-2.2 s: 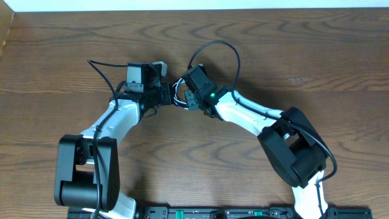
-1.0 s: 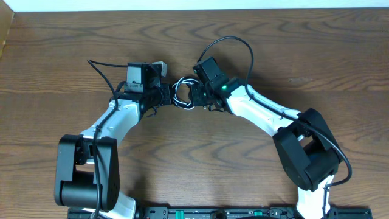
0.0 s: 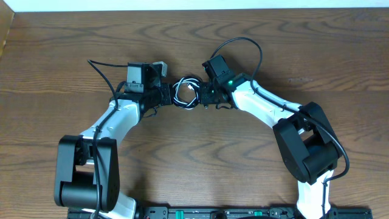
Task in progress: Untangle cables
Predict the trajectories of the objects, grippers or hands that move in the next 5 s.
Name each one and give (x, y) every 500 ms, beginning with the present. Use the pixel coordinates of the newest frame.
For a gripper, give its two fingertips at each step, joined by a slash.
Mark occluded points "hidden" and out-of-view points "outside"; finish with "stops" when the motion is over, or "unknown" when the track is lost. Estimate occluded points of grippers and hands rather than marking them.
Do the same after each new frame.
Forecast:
coiled black and white cables: (187, 92) (189, 93) (187, 94) (190, 94) (189, 96) (191, 97) (196, 101) (197, 102) (193, 101) (184, 99) (184, 99)
robot's left gripper: (173, 91)/(174, 91) (172, 91)/(175, 91) (169, 90)/(182, 89) (170, 93)/(180, 92) (179, 93)/(182, 93) (181, 94)/(183, 94) (188, 96)/(189, 96) (189, 96)/(190, 96) (182, 95)/(183, 95) (176, 94)/(177, 94) (176, 94)/(177, 94)
robot's right gripper: (205, 96)/(205, 96) (206, 99)/(206, 99) (201, 97)/(201, 97) (203, 96)/(203, 96) (193, 98)/(193, 98) (203, 89)/(203, 89) (203, 83)/(203, 83) (199, 83)/(209, 78) (198, 93)/(204, 90) (188, 99)/(194, 94) (184, 98)/(190, 94)

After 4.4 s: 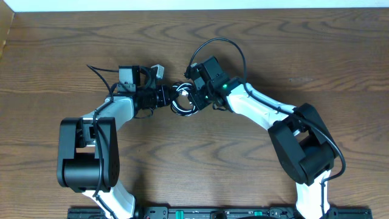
robot's right gripper: (189, 98)/(196, 94) (185, 98)/(192, 94) (180, 104)/(184, 102) (187, 107)/(190, 106) (187, 97)/(187, 97) (189, 99)/(191, 97) (183, 93)/(188, 90) (181, 100)/(186, 96) (187, 99)/(188, 98) (196, 103)/(196, 103) (209, 103)/(209, 103)

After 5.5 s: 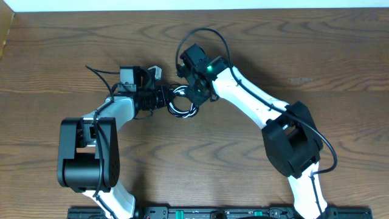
robot's right gripper: (193, 98)/(198, 94) (178, 100)/(182, 95) (181, 100)/(185, 96) (181, 99)/(185, 95) (180, 100)/(186, 93) (182, 97)/(186, 93) (182, 87)/(185, 82) (181, 92)/(186, 86) (185, 93)/(185, 93) (185, 85)/(185, 85) (192, 92)/(199, 85)

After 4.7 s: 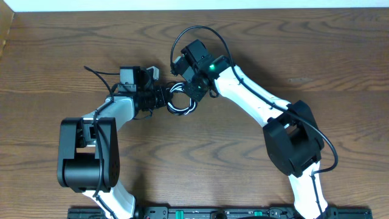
coiled black and white cables: (181, 99) (181, 99) (181, 99) (180, 95) (180, 92) (180, 92) (175, 93) (166, 93) (166, 93) (170, 93) (175, 92)
robot's left gripper: (170, 96)/(171, 95) (160, 95)/(172, 91) (163, 96)/(171, 94) (177, 94)/(178, 94) (169, 88)/(170, 88) (171, 87)/(172, 87) (167, 89)/(168, 89) (156, 92)/(157, 92) (154, 92)/(155, 92) (159, 88)/(160, 88) (163, 87)/(164, 86)
robot's right gripper: (191, 89)/(191, 89) (198, 88)/(208, 81) (202, 85)/(214, 80) (196, 95)/(206, 94) (190, 81)/(193, 79) (181, 84)/(182, 83) (177, 88)/(177, 88) (177, 91)/(177, 90) (186, 92)/(192, 92) (187, 86)/(192, 83) (183, 82)/(186, 79)

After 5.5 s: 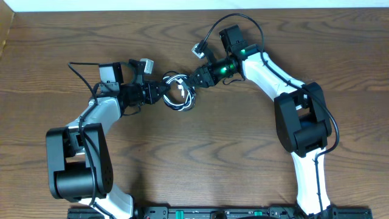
coiled black and white cables: (179, 91) (181, 91) (183, 90) (187, 85) (183, 91) (182, 91) (183, 91) (183, 92) (182, 92) (179, 92) (178, 93)
robot's left gripper: (168, 86)/(169, 86) (174, 86)/(175, 86) (179, 87)/(180, 87) (179, 88)/(180, 88) (165, 89)/(172, 89) (160, 90)/(168, 90) (165, 88)/(171, 88) (164, 86)/(171, 85) (164, 84)/(167, 84) (162, 86)/(164, 85) (158, 86)/(161, 85)
robot's right gripper: (187, 83)/(190, 80) (187, 82)/(190, 80) (192, 83)/(201, 80) (205, 78)/(216, 75) (205, 77)/(213, 74) (196, 81)/(204, 79) (192, 86)/(200, 82) (195, 87)/(203, 83) (192, 89)/(201, 84) (191, 90)/(200, 85) (190, 94)/(199, 88)

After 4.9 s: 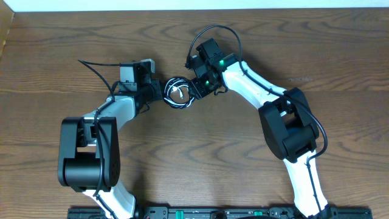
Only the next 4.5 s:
coiled black and white cables: (178, 92) (177, 95) (181, 98) (184, 100) (187, 101) stops
robot's left gripper: (158, 86)/(162, 85) (158, 90)/(161, 90) (160, 95)/(163, 94) (163, 98)/(168, 98) (167, 102)/(172, 101) (166, 104)/(171, 103) (164, 108)/(169, 106) (164, 109)/(172, 108) (164, 106)/(172, 106) (149, 111)/(157, 109)
robot's right gripper: (190, 94)/(199, 88) (190, 94)/(200, 88) (189, 93)/(198, 87) (189, 94)/(198, 88) (189, 94)/(198, 88) (190, 96)/(201, 88) (192, 96)/(204, 86) (194, 104)/(205, 92) (199, 105)/(211, 92) (201, 101)/(215, 90)

